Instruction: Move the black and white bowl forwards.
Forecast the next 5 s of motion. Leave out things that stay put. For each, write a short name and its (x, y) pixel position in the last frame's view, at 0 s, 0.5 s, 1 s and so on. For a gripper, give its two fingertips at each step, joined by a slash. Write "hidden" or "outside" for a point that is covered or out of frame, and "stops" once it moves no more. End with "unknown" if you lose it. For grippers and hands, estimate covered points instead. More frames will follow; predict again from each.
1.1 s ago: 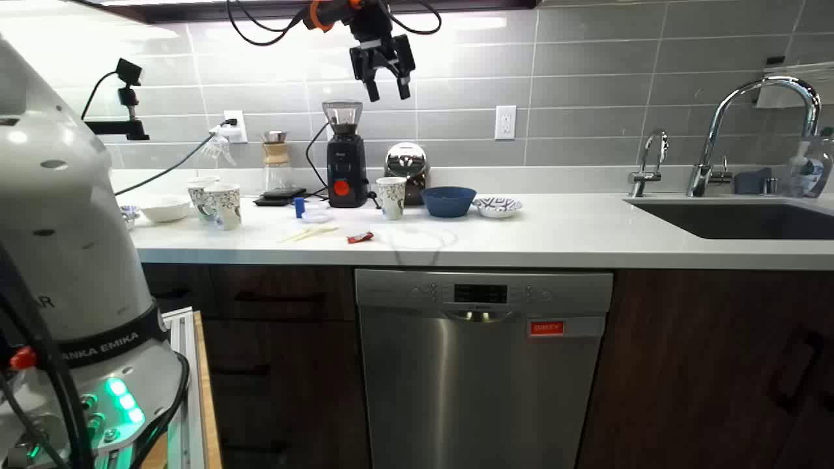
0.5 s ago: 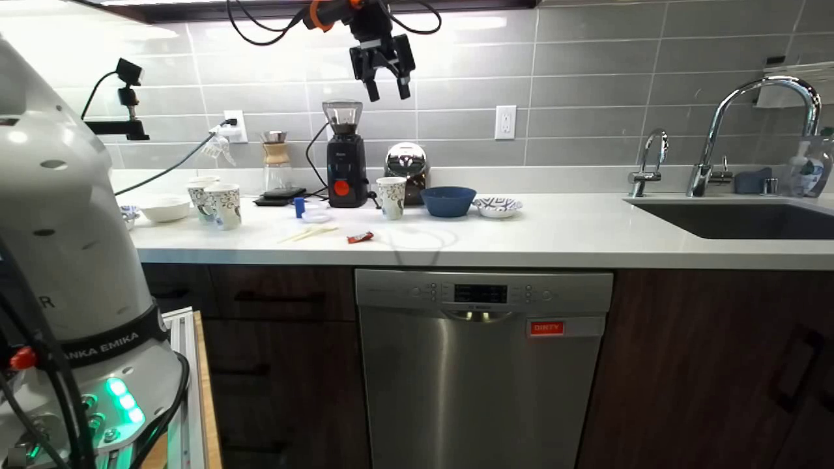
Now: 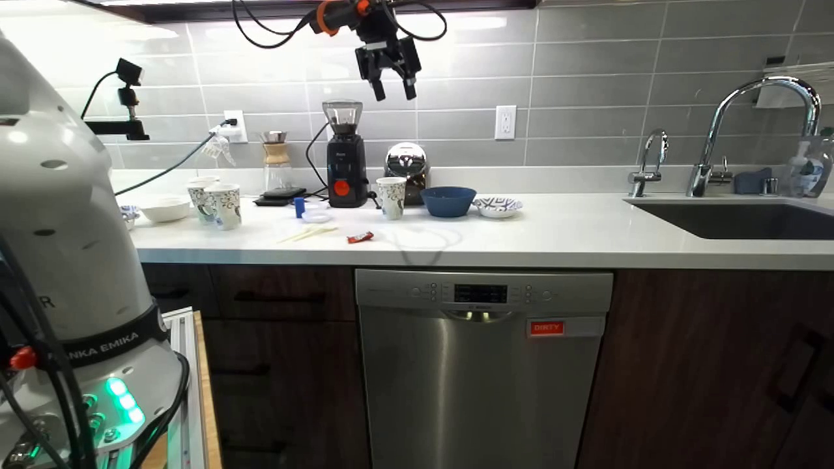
gripper: (412, 98)/(385, 100) (440, 128)/(414, 123) (484, 150)/(459, 143) (513, 164)/(488, 156) (516, 182)/(492, 173) (515, 200)/(497, 187) (514, 210)/(501, 198) (509, 209)/(505, 204) (508, 209)/(507, 208) (520, 206)/(520, 206) (512, 213)/(511, 213)

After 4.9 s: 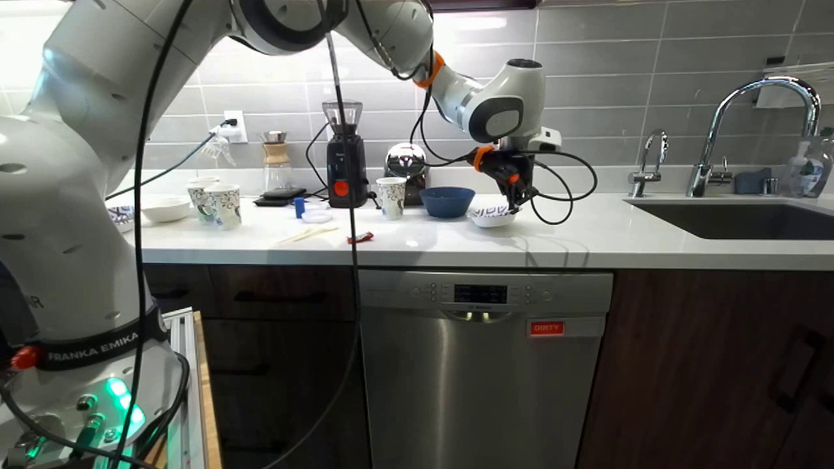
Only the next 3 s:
black and white patterned bowl: (491, 215) (463, 217) (448, 224) (445, 230) stops
gripper: (514, 212)/(514, 212) (489, 216)/(488, 216) (476, 223)/(475, 222) (472, 226)/(470, 225) (501, 210)/(481, 200) (497, 142)/(464, 136) (459, 114)/(435, 114)

